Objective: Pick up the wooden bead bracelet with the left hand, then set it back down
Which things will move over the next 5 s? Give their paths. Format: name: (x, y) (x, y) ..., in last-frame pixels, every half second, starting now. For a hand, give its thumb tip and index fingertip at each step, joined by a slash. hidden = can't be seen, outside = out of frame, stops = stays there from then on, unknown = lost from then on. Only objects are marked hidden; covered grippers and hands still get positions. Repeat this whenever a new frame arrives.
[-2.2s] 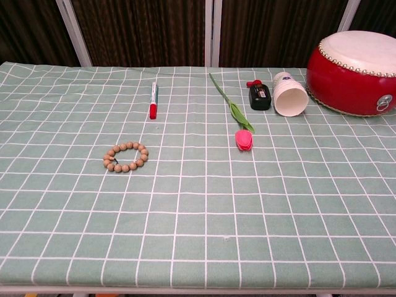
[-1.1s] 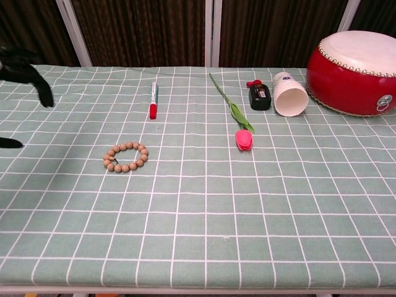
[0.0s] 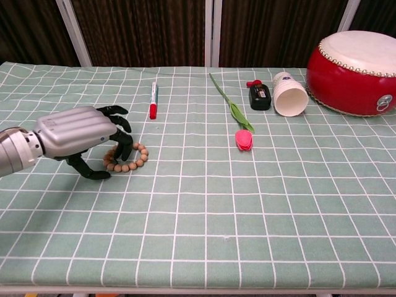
wooden bead bracelet: (126, 157) (124, 157) (117, 155) (116, 134) (115, 106) (110, 90) (105, 93) (100, 103) (96, 110) (98, 110) (103, 112)
left robot hand: (110, 175)/(124, 160) (114, 173)/(124, 162) (115, 167)/(118, 158) (113, 130)/(114, 127) (106, 88)/(109, 93) (94, 66)/(103, 76) (84, 56)/(104, 75) (93, 81)/(100, 87) (95, 91)/(97, 97) (95, 86)/(98, 98) (97, 81)/(102, 100)

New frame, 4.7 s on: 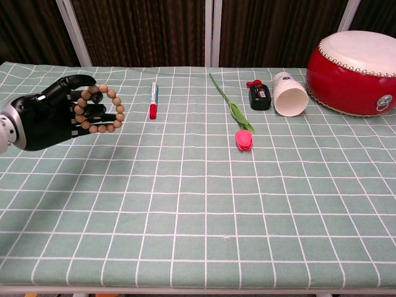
wooden bead bracelet: (99, 109) (104, 113) (100, 117) (110, 115) (113, 118) (117, 114) (117, 115) (118, 113) (119, 115) (123, 117) (122, 117)
left robot hand: (95, 82)/(98, 97) (98, 83)/(103, 101) (98, 90)/(100, 104) (97, 90)/(103, 105) (101, 94)/(107, 107) (101, 97)/(111, 107) (99, 102)/(118, 109) (90, 99)/(122, 107) (93, 102)/(124, 109) (112, 85)/(128, 112) (116, 97)/(127, 112)

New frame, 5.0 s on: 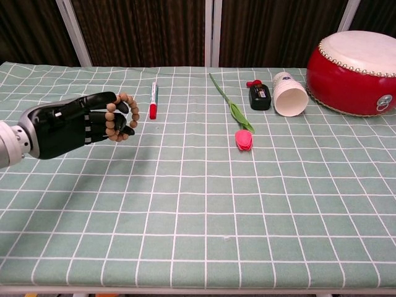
wooden bead bracelet: (122, 117) (121, 117) (120, 117) (116, 117) (112, 118) (110, 119) (111, 117) (113, 119) (111, 114) (110, 108) (115, 157)
left robot hand: (116, 97)/(127, 112) (115, 105)/(126, 112) (114, 102)/(121, 112) (112, 98)/(112, 111) (111, 95)/(104, 112) (110, 95)/(102, 112) (104, 94)/(106, 114) (108, 101)/(119, 115) (112, 107)/(127, 110) (108, 86)/(130, 104) (95, 109)/(97, 102)

